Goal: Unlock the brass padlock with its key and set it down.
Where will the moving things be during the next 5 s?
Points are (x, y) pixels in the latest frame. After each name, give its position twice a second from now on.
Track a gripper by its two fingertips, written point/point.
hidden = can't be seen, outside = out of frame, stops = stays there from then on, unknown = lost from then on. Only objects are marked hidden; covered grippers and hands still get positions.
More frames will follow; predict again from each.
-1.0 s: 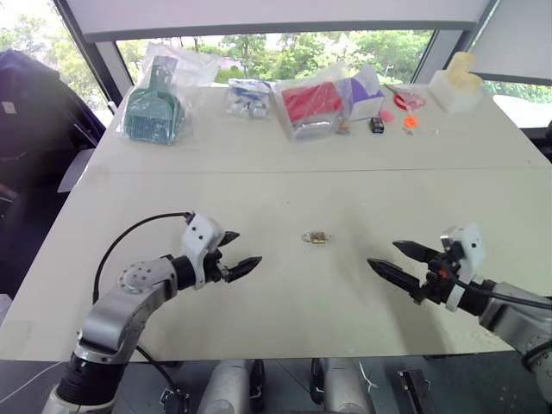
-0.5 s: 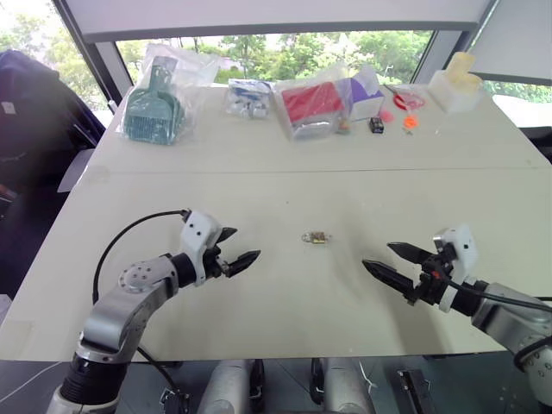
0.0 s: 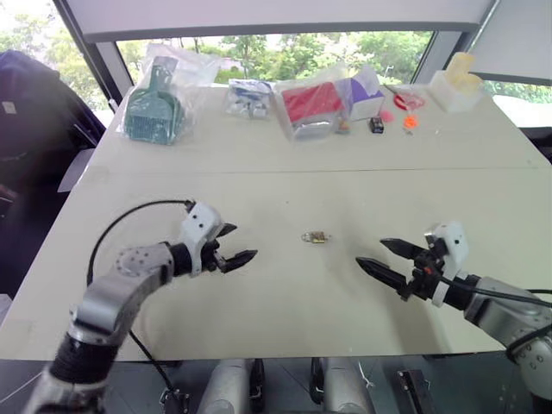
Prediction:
brass padlock: (316, 237) (320, 238) (322, 238) (329, 215) (339, 186) (347, 173) (351, 172) (352, 174) (353, 177) (358, 180) (359, 185)
small silver key: (329, 237) (334, 238) (335, 238) (343, 214) (354, 184) (364, 170) (368, 169) (370, 172) (372, 174) (380, 177) (383, 183)
left gripper: (258, 251)/(238, 227) (293, 213)/(284, 185) (331, 244)/(328, 216) (339, 225)/(338, 200) (348, 195)/(349, 177) (358, 181)/(358, 164) (364, 179)/(363, 161) (365, 182)/(364, 163) (366, 184)/(366, 166) (371, 190)/(375, 168) (371, 196)/(377, 174)
right gripper: (354, 258)/(379, 241) (352, 267)/(376, 248) (344, 269)/(372, 254) (348, 238)/(366, 226) (351, 201)/(357, 193) (361, 174)/(360, 167) (367, 170)/(366, 162) (369, 177)/(368, 170) (371, 184)/(370, 179) (359, 189)/(367, 185) (356, 187)/(360, 180)

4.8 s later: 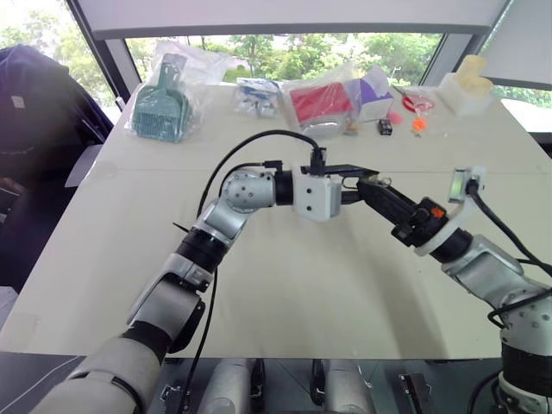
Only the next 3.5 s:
brass padlock: (361, 184) (356, 187) (353, 194) (351, 195) (347, 195) (344, 195) (336, 210) (328, 224)
small silver key: (385, 181) (379, 185) (374, 194) (371, 195) (368, 196) (364, 198) (352, 213) (342, 226)
left gripper: (373, 196)/(379, 173) (369, 198)/(374, 177) (353, 211)/(355, 171) (347, 204)/(343, 162) (342, 195)/(341, 153) (337, 189)/(334, 150) (308, 217)/(300, 183) (287, 237)/(277, 207)
right gripper: (357, 185)/(360, 179) (355, 189)/(360, 181) (355, 196)/(355, 190) (353, 197)/(353, 191) (349, 197)/(348, 191) (345, 199)/(344, 193) (337, 213)/(336, 207) (330, 224)/(329, 219)

